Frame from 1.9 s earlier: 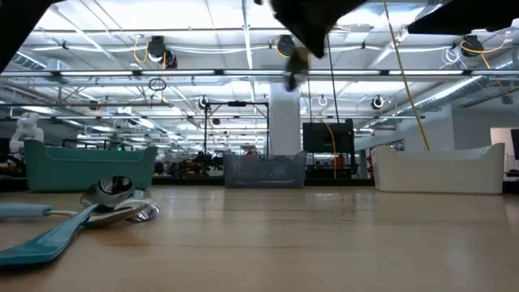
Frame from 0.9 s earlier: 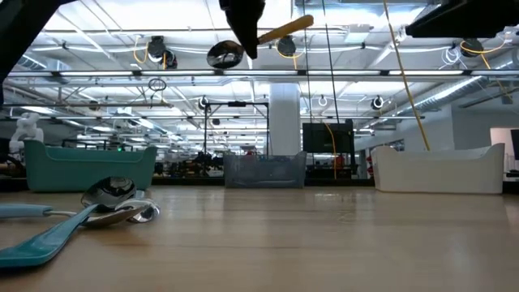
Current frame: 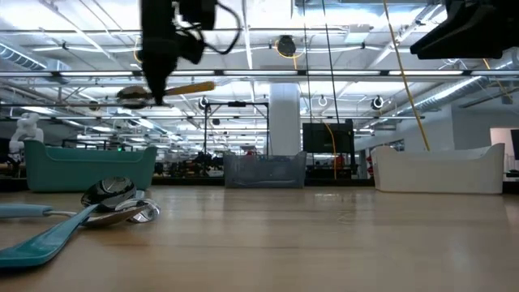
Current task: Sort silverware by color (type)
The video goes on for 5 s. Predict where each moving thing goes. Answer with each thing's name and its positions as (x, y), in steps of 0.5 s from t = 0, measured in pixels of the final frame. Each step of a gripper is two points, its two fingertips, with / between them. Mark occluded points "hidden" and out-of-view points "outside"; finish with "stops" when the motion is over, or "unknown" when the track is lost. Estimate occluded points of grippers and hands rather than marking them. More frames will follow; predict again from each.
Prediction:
wooden-handled spoon: (165, 92) (116, 127) (94, 149) (96, 156) hidden hidden hidden hidden hidden hidden hidden
robot's left gripper: (161, 106)/(161, 106) (107, 141)/(107, 141) (79, 161)/(79, 161) (82, 162)/(83, 163) (81, 150)/(84, 153) (147, 108)/(152, 109) (192, 105)/(198, 103) (156, 117)/(154, 112) (120, 144)/(90, 152) (114, 160)/(72, 166) (114, 187)/(73, 196)
robot's right gripper: (418, 54)/(412, 50) (404, 43)/(399, 38) (404, 44)/(399, 40) (405, 43)/(399, 40) (405, 43)/(399, 40) (405, 43)/(399, 40) (423, 48)/(413, 55) (425, 73)/(411, 83) (443, 90)/(421, 101) (423, 94)/(405, 102) (373, 88)/(367, 95)

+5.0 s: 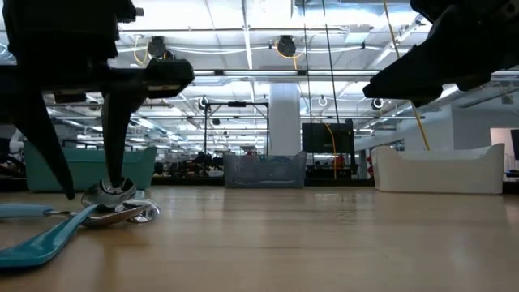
teal-handled spoon: (70, 224) (70, 224) (71, 224) (78, 225) (80, 225) (81, 225) (74, 228) (69, 230) (69, 230) (69, 230) (86, 223)
light-blue-handled spoon: (142, 207) (142, 207) (142, 207) (150, 207) (154, 207) stops
robot's left gripper: (114, 187)/(73, 196) (115, 216)/(77, 224) (120, 220)/(92, 225) (134, 223)/(107, 228) (126, 232)/(98, 236) (118, 219)/(88, 223) (98, 201)/(86, 201) (111, 198)/(108, 198) (93, 189)/(90, 189) (104, 189)/(69, 194) (111, 210)/(78, 217)

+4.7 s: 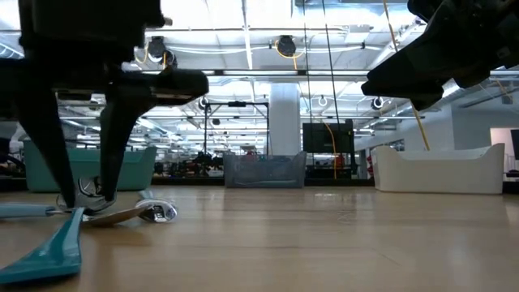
teal-handled spoon: (69, 230) (97, 217) (126, 204) (154, 191) (239, 134) (271, 119) (274, 120) (281, 114) (290, 107) (294, 106) (298, 108)
robot's left gripper: (106, 199)/(72, 204) (111, 221)/(80, 228) (95, 228)/(93, 228) (129, 186)/(127, 186) (207, 141)/(206, 141) (258, 133)/(258, 133) (257, 130)/(257, 130) (261, 126)/(261, 126) (281, 117)/(281, 117) stops
robot's right gripper: (368, 82)/(363, 92) (368, 82)/(363, 92) (368, 82)/(363, 92) (364, 69)/(359, 78) outside/(363, 12) (361, 28)/(361, 32) (382, 75)/(373, 77) (371, 84)/(358, 84) (372, 85)/(359, 86) (363, 83)/(358, 84) (364, 85)/(360, 86)

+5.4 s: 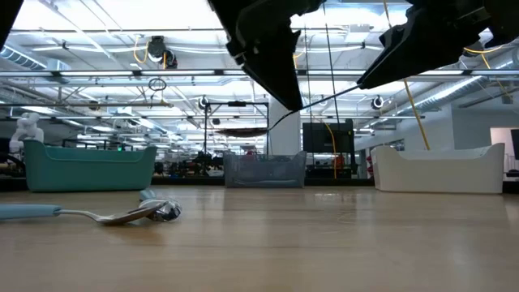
teal-handled spoon: (300, 109) (317, 103) (345, 104) (373, 107) (380, 98) (404, 89) (420, 116) (430, 135) (438, 142) (456, 151) hidden
robot's left gripper: (294, 107)/(298, 108) (291, 71)/(296, 72) (250, 55)/(252, 56) (246, 51)/(248, 51) (249, 54)/(250, 54) (255, 61)/(256, 63) (259, 69)/(262, 72) (269, 68)/(273, 71) (273, 66)/(277, 68) stops
robot's right gripper: (364, 86)/(360, 87) (379, 85)/(374, 86) (397, 73)/(394, 73) (420, 84)/(419, 83) (416, 62)/(416, 62) (443, 55)/(443, 55) (462, 90)/(462, 88) (457, 106)/(455, 104) (449, 104)/(448, 100) (450, 105)/(450, 101) (424, 83)/(424, 84)

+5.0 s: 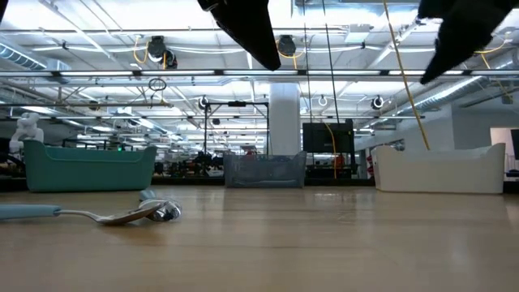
light-blue-handled spoon: (64, 213) (64, 213) (64, 213) (64, 213) (64, 213) (66, 213) (83, 214) hidden hidden hidden hidden
robot's left gripper: (273, 67)/(276, 69) (224, 74)/(224, 75) (155, 90)/(141, 94) (83, 135)/(53, 149) (63, 197)/(29, 220) (74, 238)/(54, 251) (103, 246)/(102, 247) (180, 134)/(180, 134) (257, 24)/(257, 24) outside outside
robot's right gripper: (424, 83)/(424, 84) (420, 67)/(413, 71) (444, 99)/(431, 99) (432, 83)/(418, 85) (428, 78)/(414, 79) (425, 73)/(410, 75) (425, 73)/(411, 75) (425, 73)/(410, 75) (423, 72)/(409, 74) (377, 41)/(366, 46) outside

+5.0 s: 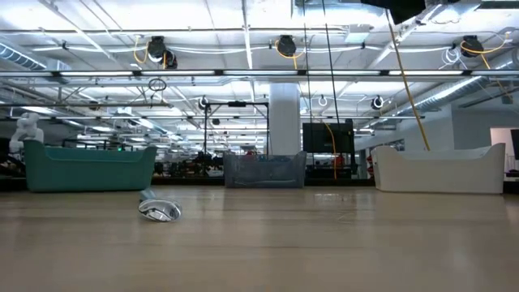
light-blue-handled spoon: hidden hidden hidden hidden hidden hidden (416, 45) (432, 47) (454, 67) (463, 83) (463, 83)
robot's left gripper: outside outside outside outside outside outside (358, 39)/(364, 52) (372, 3)/(384, 14) outside outside (424, 4)/(424, 19)
robot's right gripper: outside outside outside outside outside (388, 69)/(384, 71) (417, 92)/(410, 96) (432, 82)/(422, 86) (479, 117)/(464, 122) (502, 139)/(484, 145) (503, 139)/(484, 145)

